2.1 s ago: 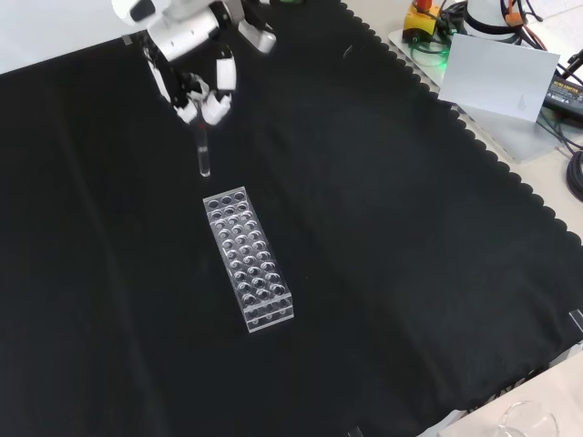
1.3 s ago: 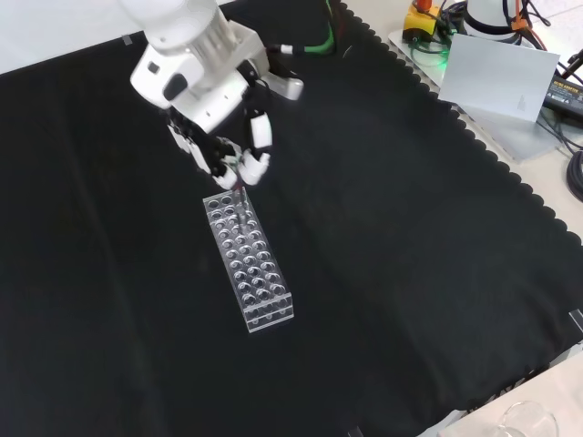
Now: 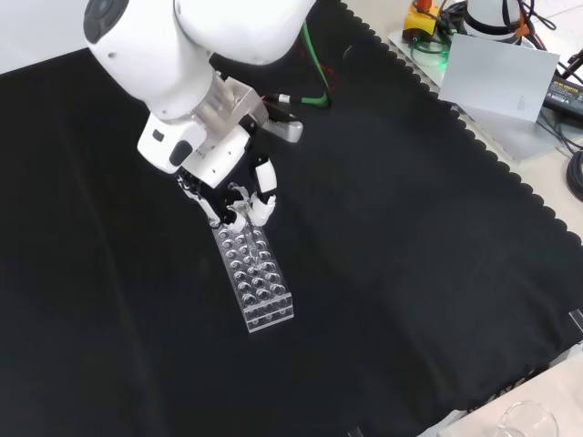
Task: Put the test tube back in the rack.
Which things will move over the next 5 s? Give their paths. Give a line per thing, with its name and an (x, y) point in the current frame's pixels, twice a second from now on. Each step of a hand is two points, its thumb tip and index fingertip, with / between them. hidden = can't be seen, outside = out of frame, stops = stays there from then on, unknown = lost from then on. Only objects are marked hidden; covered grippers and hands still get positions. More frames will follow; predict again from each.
clear glass test tube: (252, 239) (252, 242) (260, 242) (268, 242) (276, 242) (269, 243) (264, 245) (264, 247) (261, 248) (274, 252) (272, 254)
white five-fingered robot hand: (256, 218)/(240, 226) (256, 223)/(240, 230) (264, 220)/(248, 228) (273, 218)/(257, 225) (281, 215)/(265, 223) (274, 220)/(259, 228) (269, 225)/(255, 233) (270, 228)/(255, 234) (266, 228)/(251, 235) (279, 232)/(264, 240) (279, 235)/(264, 242)

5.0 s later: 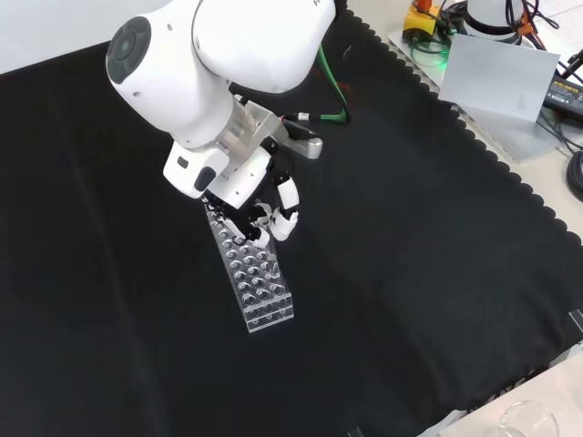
clear glass test tube: (272, 254) (268, 254) (272, 255) (273, 257) (273, 258) (273, 260) (272, 263) (275, 265) (274, 269) (276, 272) (279, 276)
white five-fingered robot hand: (279, 235)/(264, 242) (275, 236)/(260, 243) (278, 237)/(264, 244) (281, 238)/(266, 245) (280, 241)/(266, 247) (280, 243)/(265, 250) (279, 247)/(265, 255) (282, 250)/(268, 257) (282, 254)/(267, 261) (284, 259)/(269, 266) (286, 263)/(273, 271)

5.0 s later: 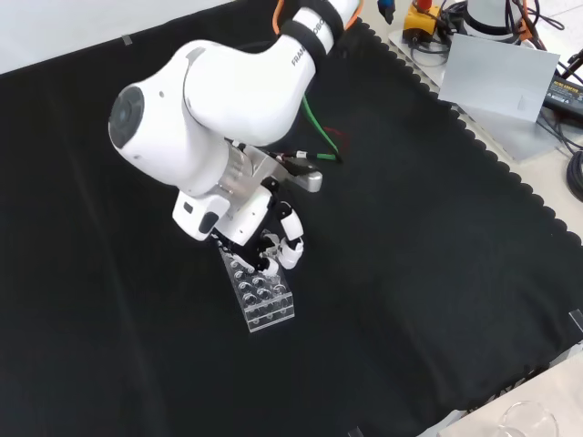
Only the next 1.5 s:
white five-fingered robot hand: (286, 263)/(272, 270) (292, 266)/(261, 281) (303, 272)/(230, 303) (306, 272)/(232, 304)

